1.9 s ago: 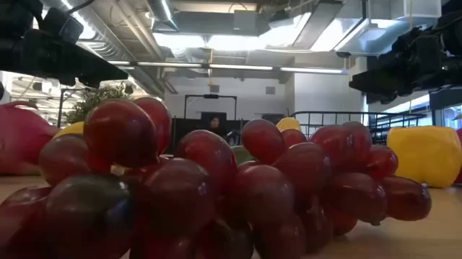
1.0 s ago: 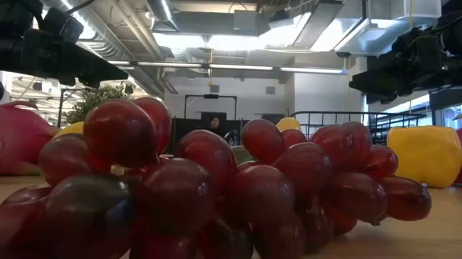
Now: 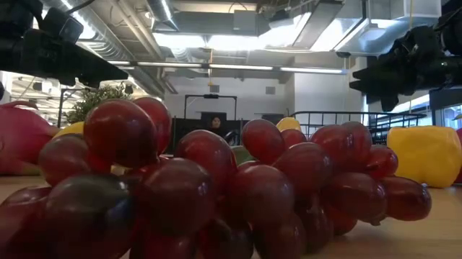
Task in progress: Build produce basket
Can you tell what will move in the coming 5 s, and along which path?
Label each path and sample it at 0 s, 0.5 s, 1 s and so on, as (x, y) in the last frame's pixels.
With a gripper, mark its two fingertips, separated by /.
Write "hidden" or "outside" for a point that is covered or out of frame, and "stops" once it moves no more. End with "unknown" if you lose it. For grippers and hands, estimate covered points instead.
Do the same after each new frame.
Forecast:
robot's right gripper: (353, 76)/(350, 84) (367, 27)/(366, 27) outside (360, 38)/(360, 38) (342, 63)/(342, 63) (304, 68)/(301, 73) (292, 98)/(288, 102) (288, 109)/(286, 113) (290, 108)/(287, 113) (290, 110)/(287, 114) (290, 112)/(288, 115)

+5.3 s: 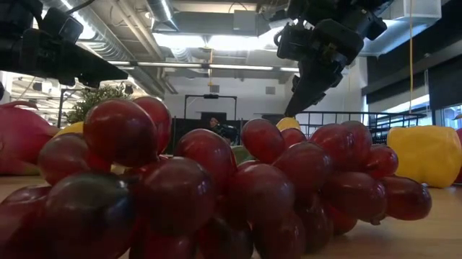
yellow pear: (287, 144) (285, 144) (273, 144) (259, 145) (259, 145) (259, 145) (259, 145) (259, 145) (259, 145) (255, 118) (250, 92)
robot's right gripper: (289, 112)/(288, 115) (287, 117)/(286, 120) (278, 120)/(277, 122) (278, 126)/(278, 126) (277, 112)/(275, 115) (269, 104)/(266, 108) (267, 105)/(264, 109) (263, 113)/(261, 116) (262, 115)/(261, 116) (260, 114)/(260, 114) (254, 60)/(254, 60)

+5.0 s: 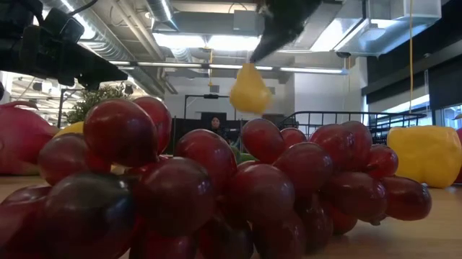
yellow pear: (250, 92) (262, 57) (290, 51) (299, 86) (302, 124) (305, 140) (308, 146) (308, 147) hidden hidden hidden
robot's left gripper: (127, 75)/(117, 70) (136, 49)/(133, 44) (159, 57)/(157, 53) (164, 66)/(163, 62) (164, 64)/(163, 60) (164, 64)/(163, 60) (164, 64)/(163, 60) (164, 65)/(163, 60) (164, 65)/(164, 60) (163, 62)/(160, 53) (163, 62)/(160, 53)
robot's right gripper: (254, 60)/(254, 60) (264, 32)/(264, 32) (296, 24)/(296, 24) (303, 67)/(303, 67) (304, 109)/(304, 109) (307, 129)/(307, 129) (307, 131)/(308, 131) (303, 129)/(309, 128) (310, 90)/(314, 92) (322, 52)/(318, 57) (327, 50)/(323, 54)

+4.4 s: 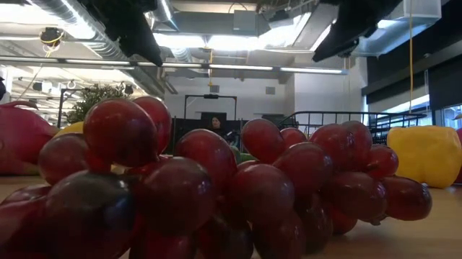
pink dragon fruit: (23, 140) (23, 140) (23, 140) (23, 140) (23, 140) (23, 140) (23, 140) (23, 140) (22, 140) (30, 127) (83, 90)
robot's left gripper: (163, 62)/(160, 53) (163, 62)/(160, 53) (154, 70)/(151, 60) (78, 91)/(84, 76) (78, 95)/(89, 84) (83, 104)/(95, 94) (87, 122)/(98, 118) (79, 144)/(88, 147) (74, 152)/(80, 155) (83, 147)/(83, 147) (141, 84)/(141, 84)
robot's right gripper: (317, 55)/(315, 60) (328, 50)/(323, 54) outside outside outside stops

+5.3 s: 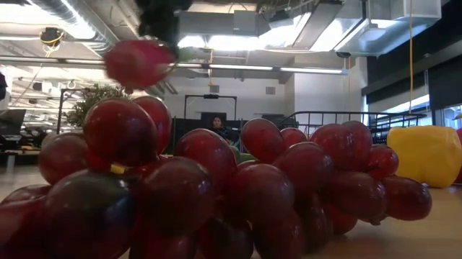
pink dragon fruit: (142, 64) (170, 46) (199, 28) (221, 14) (219, 17) (217, 18) (215, 19) (214, 20) (214, 20) (214, 23) (214, 17)
robot's left gripper: (186, 54)/(186, 54) (236, 6)/(236, 6) outside outside outside outside outside outside outside outside outside

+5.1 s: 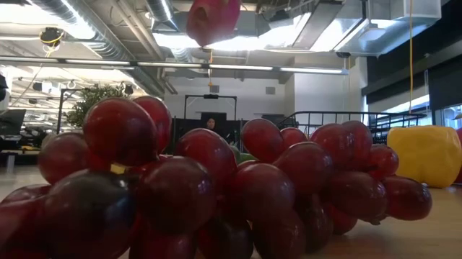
pink dragon fruit: (214, 16) (215, 10) (213, 7) (212, 4) (211, 3) (212, 6) (214, 7) (218, 8) (245, 16) (286, 44) (302, 92)
robot's left gripper: outside outside outside outside outside outside outside outside outside outside (201, 2)/outside
robot's right gripper: outside outside outside outside outside outside outside outside outside (308, 17)/(308, 17) (315, 72)/(315, 72)

